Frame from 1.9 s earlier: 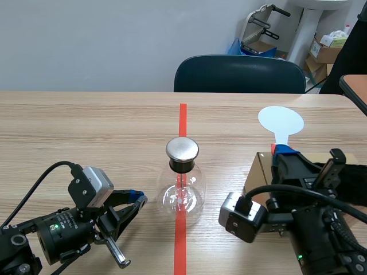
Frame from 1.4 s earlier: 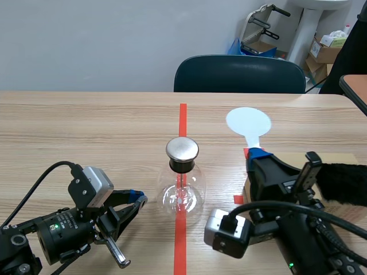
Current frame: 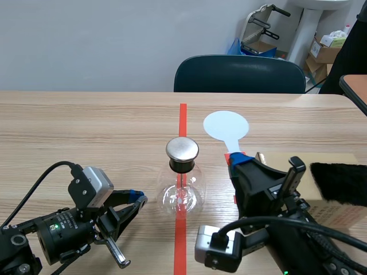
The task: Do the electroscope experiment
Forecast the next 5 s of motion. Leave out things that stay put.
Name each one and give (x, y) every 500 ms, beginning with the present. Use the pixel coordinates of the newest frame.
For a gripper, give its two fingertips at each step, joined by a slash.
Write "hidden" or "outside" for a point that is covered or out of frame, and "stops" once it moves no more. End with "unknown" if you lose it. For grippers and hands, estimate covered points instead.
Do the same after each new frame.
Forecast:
white paddle with red tape: (228, 133) (256, 130) (279, 128) (279, 128) (279, 128) (279, 128) (279, 128) (280, 128) (280, 128) (284, 146) (292, 179)
robot's left gripper: (146, 198)/(146, 198) (146, 198)/(146, 198) (146, 198)/(146, 198) (146, 198)/(146, 198) (146, 198)/(146, 198) (146, 198)/(146, 198) (146, 198)/(146, 198) (146, 198)/(146, 198) (146, 198)/(146, 198) (146, 198)/(146, 198) (119, 181)/(125, 187)
robot's right gripper: (234, 164)/(234, 163) (269, 156)/(270, 155) (277, 155)/(277, 154) (277, 155)/(277, 154) (277, 155)/(277, 154) (277, 155)/(277, 154) (277, 155)/(277, 154) (277, 155)/(277, 154) (279, 156)/(279, 155) (277, 166)/(278, 166) (301, 208)/(301, 207)

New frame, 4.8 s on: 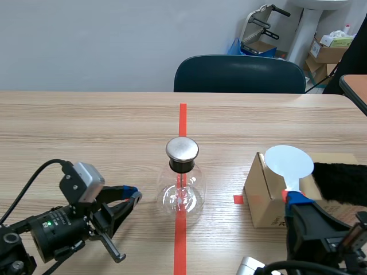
white paddle with red tape: (290, 171) (294, 191) stops
robot's left gripper: (140, 194)/(141, 195) (87, 179)/(100, 191) (69, 213)/(82, 240) (81, 218)/(85, 253) (92, 223)/(99, 257) stops
robot's right gripper: (290, 202)/(290, 201) (297, 224)/(298, 223) (297, 229)/(300, 222) (290, 245)/(308, 202) stops

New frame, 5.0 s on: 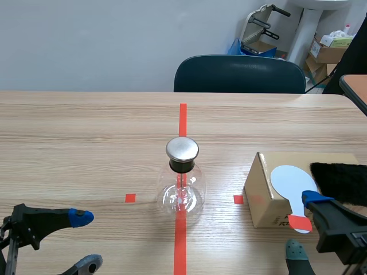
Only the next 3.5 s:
robot's left gripper: (92, 222)/(98, 256) (92, 222)/(98, 256) (82, 202)/(91, 229) (68, 174)/(82, 197) (12, 160)/(32, 178) (4, 137)/(29, 153) (41, 118)/(73, 134) (47, 113)/(81, 128)
robot's right gripper: (290, 246)/(308, 202) (290, 246)/(308, 202) (290, 246)/(308, 202) (291, 258)/(314, 213) (282, 246)/(355, 190) (256, 131)/(332, 82) (234, 114)/(299, 69) (230, 143)/(286, 97)

